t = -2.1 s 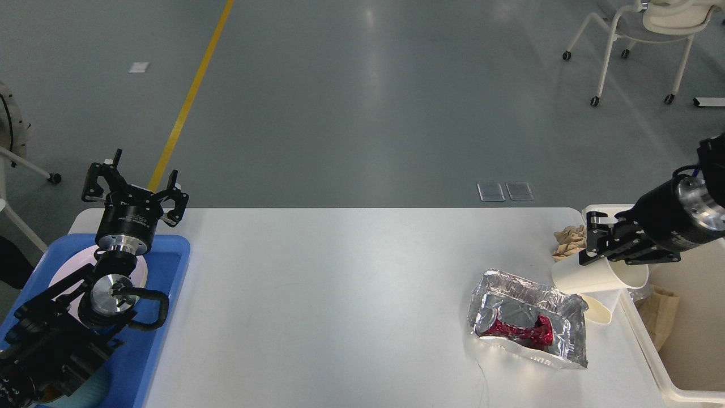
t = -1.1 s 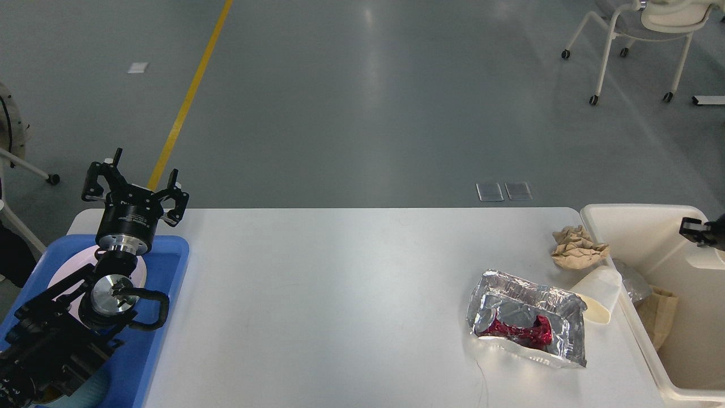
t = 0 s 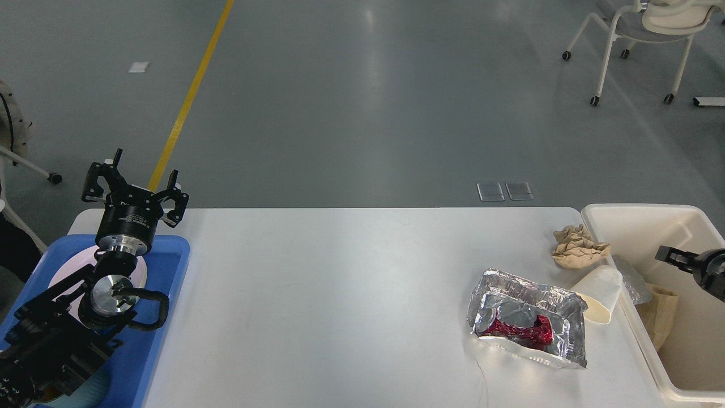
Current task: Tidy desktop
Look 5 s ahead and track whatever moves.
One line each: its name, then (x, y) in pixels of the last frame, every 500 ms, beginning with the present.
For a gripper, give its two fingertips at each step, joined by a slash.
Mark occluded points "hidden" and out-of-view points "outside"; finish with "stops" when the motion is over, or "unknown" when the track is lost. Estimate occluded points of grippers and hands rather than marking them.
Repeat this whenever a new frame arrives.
aluminium foil tray: (529, 318) (529, 318) (529, 318) (529, 318) (529, 318) (532, 320) (552, 317) (510, 292) (432, 215) (564, 209) (655, 228)
crushed red can: (519, 330) (519, 330) (519, 330) (519, 330) (519, 330) (522, 330) (543, 319) (503, 279) (418, 212) (560, 205) (652, 240)
robot's right gripper: (676, 255)/outside (590, 203)/(637, 221) (490, 260)/(547, 268) (507, 294)/(564, 301) (565, 320)/(616, 334) (594, 354)/(594, 354) (604, 351)/(604, 351) (563, 318)/(563, 318) (486, 244)/(486, 244) (613, 237)/(613, 237) (712, 265)/(712, 265)

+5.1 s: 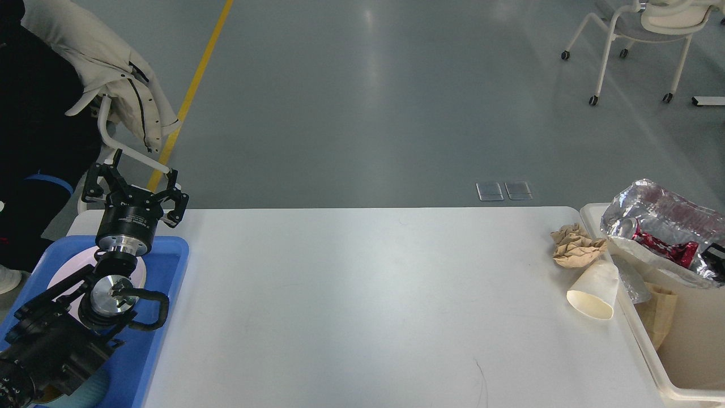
aluminium foil tray: (668, 232) (691, 261) hidden hidden hidden hidden hidden hidden hidden hidden hidden
crushed red can: (666, 247) (693, 278) hidden hidden hidden hidden hidden hidden hidden hidden hidden
crumpled brown paper: (579, 248) (579, 248) (579, 248) (579, 248) (579, 248) (579, 248) (579, 248) (581, 246) (585, 244) (569, 237) (514, 226)
robot's right gripper: (722, 276)/(722, 276) outside (706, 239)/outside (538, 179)/(579, 206) (453, 269)/(506, 285) (569, 218)/(612, 238) (548, 234)/(584, 253) (564, 243)/(592, 261) (585, 255)/(585, 255) (586, 244)/(586, 244) (527, 234)/(527, 234)

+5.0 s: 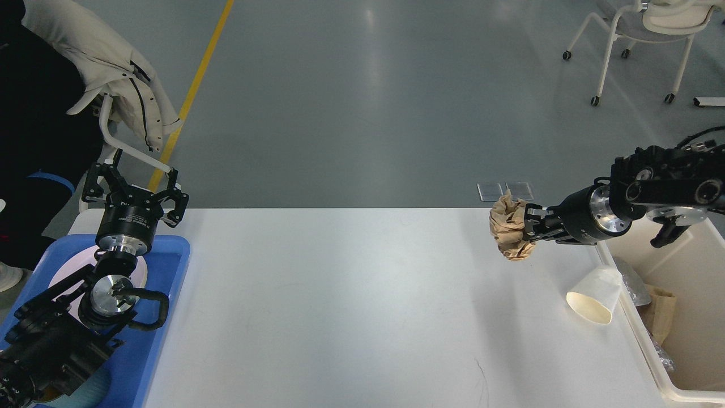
crumpled brown paper: (512, 226) (495, 265) (611, 248) (681, 276) (657, 322) stops
white paper cup: (594, 295) (594, 295) (594, 295) (594, 295) (594, 295) (594, 295) (594, 295) (594, 295) (594, 295) (601, 282) (566, 251)
robot's right gripper: (522, 234)/(522, 234) (493, 269)/(493, 269) (669, 254)/(669, 254) (674, 279)/outside (655, 242)/(706, 258) (519, 171)/(564, 190) (474, 257)/(524, 267) (578, 264)/(625, 280) (579, 278)/(620, 299) (599, 291)/(599, 291) (583, 219)/(583, 219)

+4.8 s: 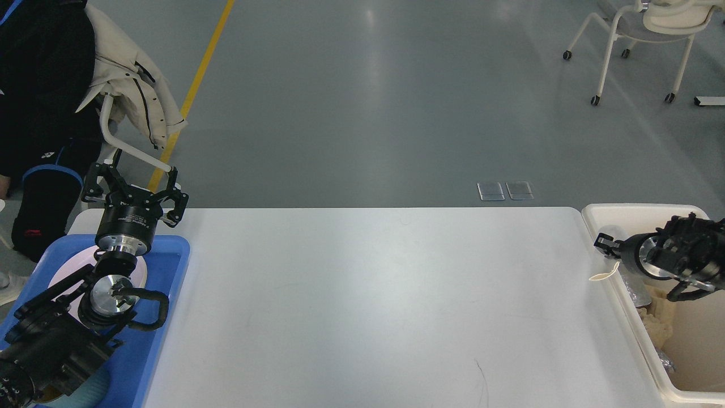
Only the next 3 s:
white paper cup: (607, 254) (476, 244) (540, 243) (655, 242) (664, 259) (628, 277) hidden
robot's right gripper: (611, 255)/(611, 255) (480, 233)/(480, 233) (552, 233)/(552, 233) (658, 248)/(658, 248) (644, 258)/(694, 273) (650, 217)/(692, 244) (604, 160)/(601, 202)

